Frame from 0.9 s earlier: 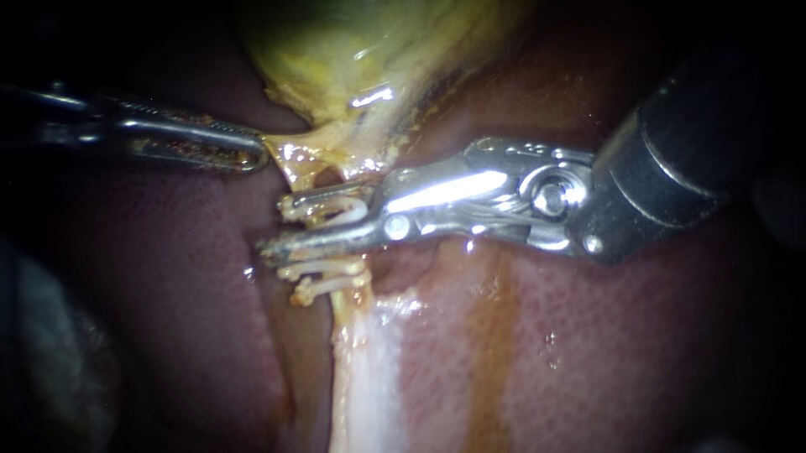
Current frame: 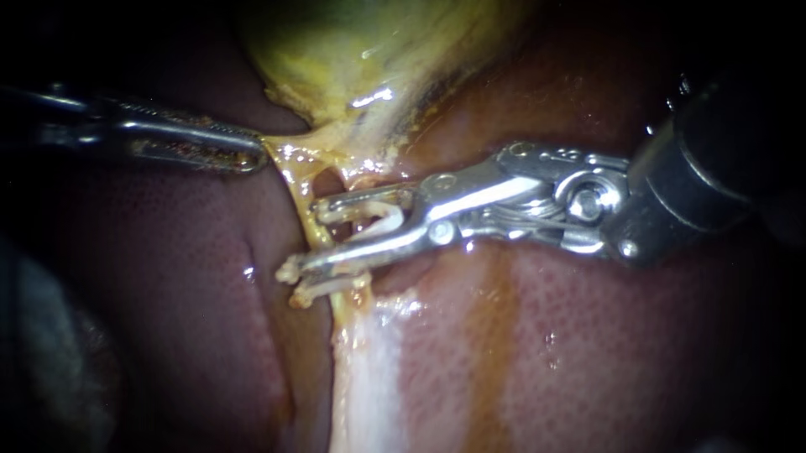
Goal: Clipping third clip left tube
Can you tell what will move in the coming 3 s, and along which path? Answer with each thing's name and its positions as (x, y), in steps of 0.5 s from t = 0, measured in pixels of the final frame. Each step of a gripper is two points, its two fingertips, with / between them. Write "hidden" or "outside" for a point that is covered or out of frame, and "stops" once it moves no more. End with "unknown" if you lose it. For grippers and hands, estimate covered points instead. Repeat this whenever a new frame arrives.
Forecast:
white surgical clip: (354, 232) (356, 229) (340, 221) (316, 214) (293, 207) (281, 201) (280, 198)
yellowish tissue tube: (322, 247) (322, 247) (322, 247) (318, 238) (314, 230) (312, 224) (311, 221)
right gripper: (314, 209)/(287, 267) (322, 205)/(291, 264) (311, 193)/(285, 250) (282, 186)/(256, 243) (252, 180)/(227, 235) (239, 177)/(215, 225) (238, 177)/(215, 218)

